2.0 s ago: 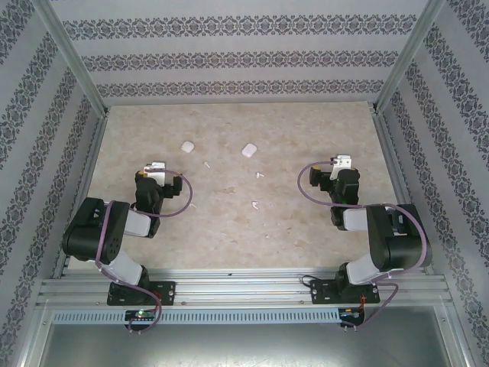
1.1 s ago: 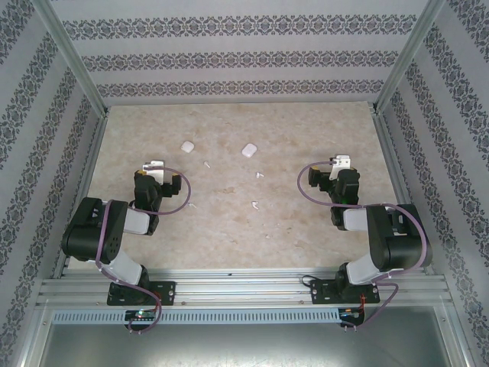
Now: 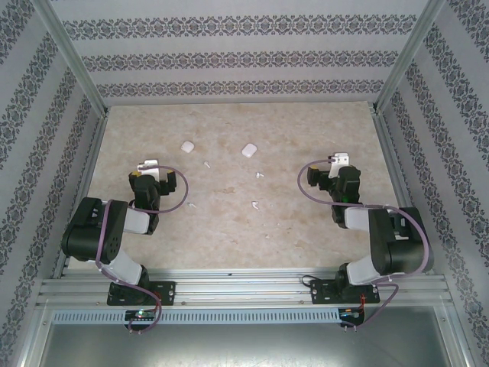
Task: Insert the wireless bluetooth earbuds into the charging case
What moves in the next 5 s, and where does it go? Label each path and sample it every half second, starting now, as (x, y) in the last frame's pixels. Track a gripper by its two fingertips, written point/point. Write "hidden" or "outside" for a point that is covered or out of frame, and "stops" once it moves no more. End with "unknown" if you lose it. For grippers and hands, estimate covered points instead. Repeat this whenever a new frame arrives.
white earbud charging case: (249, 150) (249, 150) hidden hidden hidden (251, 155) (247, 173) (248, 179) (252, 178) (253, 178) (254, 173)
robot's left gripper: (140, 172)/(167, 170) (143, 138)/(171, 138) (224, 131)/(246, 140) (238, 146)/(254, 154) (240, 150)/(254, 157) (244, 153)/(251, 157) (239, 181)/(245, 185) (239, 182)/(244, 187) (244, 178)/(249, 184) (246, 178)/(250, 184) (238, 167)/(250, 180)
robot's right gripper: (314, 166)/(340, 166) (306, 127)/(331, 133) (289, 149)/(311, 158) (287, 156)/(308, 165) (288, 157)/(309, 166) (287, 159)/(308, 168) (282, 168)/(300, 179) (260, 178)/(273, 187) (253, 174)/(263, 181) (249, 176)/(256, 180) (249, 172)/(252, 173)

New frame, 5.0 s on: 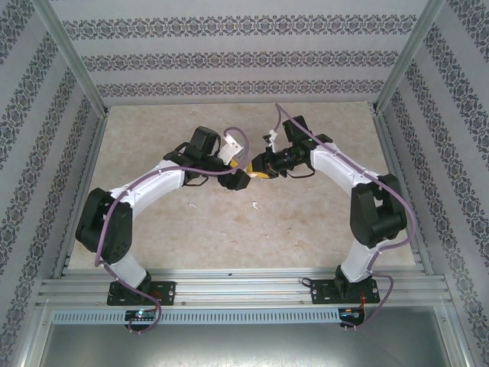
white earbud charging case: (254, 173) (249, 152) (241, 143) (239, 143) (237, 143) (234, 142) (229, 150) (228, 156) (225, 159) (220, 167) (212, 180)
robot's left gripper: (237, 167)/(250, 179) (219, 166)/(234, 173) (217, 157)/(225, 156) (225, 146)/(228, 146) (232, 146)/(233, 146) (232, 143)/(233, 143) (224, 152)/(225, 153) (225, 158)/(226, 160) (222, 164)/(223, 166) (215, 172)/(216, 174) (208, 184)/(210, 187)
robot's right gripper: (249, 172)/(252, 173) (251, 151)/(253, 153) (243, 143)/(244, 144) (241, 144)/(242, 145) (236, 144)/(237, 145) (236, 141)/(237, 142) (230, 149)/(233, 149) (231, 154)/(237, 155) (232, 155)/(240, 157) (236, 162)/(245, 164) (246, 182)/(258, 183)

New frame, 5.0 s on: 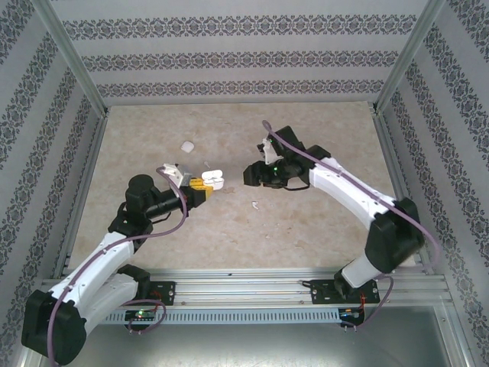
white earbud charging case: (212, 180) (212, 185) (212, 187) (212, 188) (213, 189) (215, 190) (216, 185) (225, 177) stops
white wireless earbud: (255, 205) (255, 205) (255, 205) (255, 205) (255, 205) (254, 204) (251, 193) hidden hidden hidden hidden
robot's left gripper: (208, 184)/(210, 187) (207, 189)/(209, 192) (207, 191)/(209, 193) (208, 192)/(210, 194) (209, 193)/(211, 195) (210, 193)/(212, 196) (211, 190)/(213, 192) (220, 180)/(222, 183) (224, 179)/(225, 181) stops
robot's right gripper: (246, 182)/(258, 183) (246, 196)/(259, 194) (249, 205)/(261, 202) (249, 206)/(260, 204) (252, 205)/(259, 204) (252, 206)/(257, 205) (250, 184)/(254, 185) (246, 165)/(250, 165) (229, 161)/(232, 160) (221, 168)/(224, 167) (220, 169)/(223, 169)

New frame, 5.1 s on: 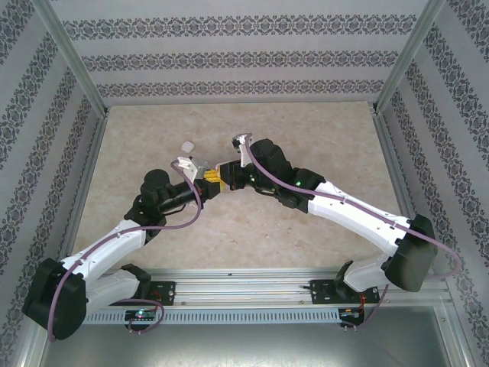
white earbud charging case: (226, 174) (226, 174) (226, 174) (227, 175) (228, 177) (228, 178) (228, 181) (225, 185) (224, 187) stops
robot's left gripper: (223, 176)/(225, 178) (222, 175)/(224, 178) (223, 176)/(225, 178) (223, 178)/(225, 180) (224, 179)/(225, 181) (224, 180)/(226, 183) (224, 185)/(226, 187) (220, 188)/(222, 191) (220, 191)/(222, 193) stops
robot's right gripper: (220, 170)/(223, 169) (220, 171)/(224, 170) (217, 173)/(225, 171) (217, 174)/(226, 173) (221, 172)/(232, 172) (226, 171)/(238, 171) (257, 153)/(269, 157) (252, 173)/(264, 173) (254, 179)/(265, 178) (255, 178)/(264, 177) (259, 178)/(264, 178)

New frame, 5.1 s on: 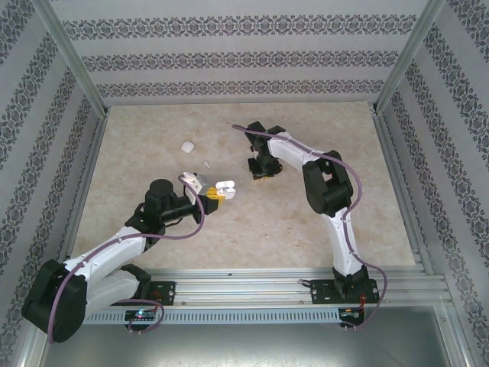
white earbud charging case: (225, 190) (223, 189) (222, 188) (224, 189) (227, 185) (230, 180) stops
white wireless earbud: (230, 190) (228, 189) (226, 189) (228, 189) (231, 185) (235, 180) hidden hidden hidden hidden hidden
white wireless earbud: (261, 179) (261, 189) hidden hidden hidden (238, 177) (235, 178) (232, 180) stops
robot's left gripper: (221, 194)/(222, 196) (218, 191)/(220, 194) (217, 192)/(219, 195) (219, 193)/(221, 196) (224, 189)/(225, 191) (225, 184)/(227, 186) stops
robot's right gripper: (259, 178)/(264, 178) (258, 190)/(261, 190) (257, 185)/(259, 184) (254, 172)/(256, 171) (245, 166)/(247, 165) (241, 171)/(242, 170) (237, 175)/(239, 173) (238, 178)/(240, 176) stops

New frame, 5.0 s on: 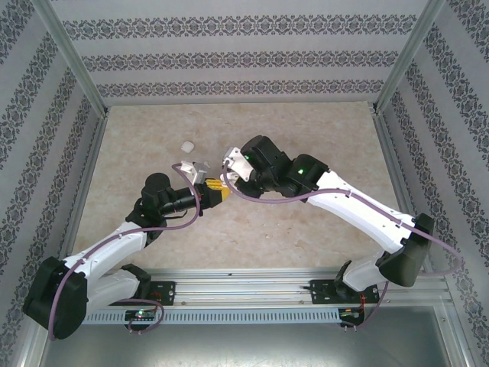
robot's left gripper: (227, 186)/(228, 188) (228, 187)/(229, 190) (228, 189)/(229, 191) (228, 189)/(229, 191) (227, 189)/(228, 191) (226, 189)/(228, 191) (226, 189)/(228, 192) (224, 190)/(226, 193) (225, 196)/(227, 198) (225, 193)/(226, 195) (222, 188)/(225, 190)
robot's right gripper: (239, 181)/(241, 179) (241, 182)/(242, 179) (243, 188)/(244, 185) (243, 186)/(245, 182) (229, 176)/(244, 170) (227, 177)/(239, 176) (225, 178)/(235, 177) (224, 179)/(231, 179) (229, 184)/(232, 185) (229, 180)/(232, 180) (239, 166)/(242, 167)

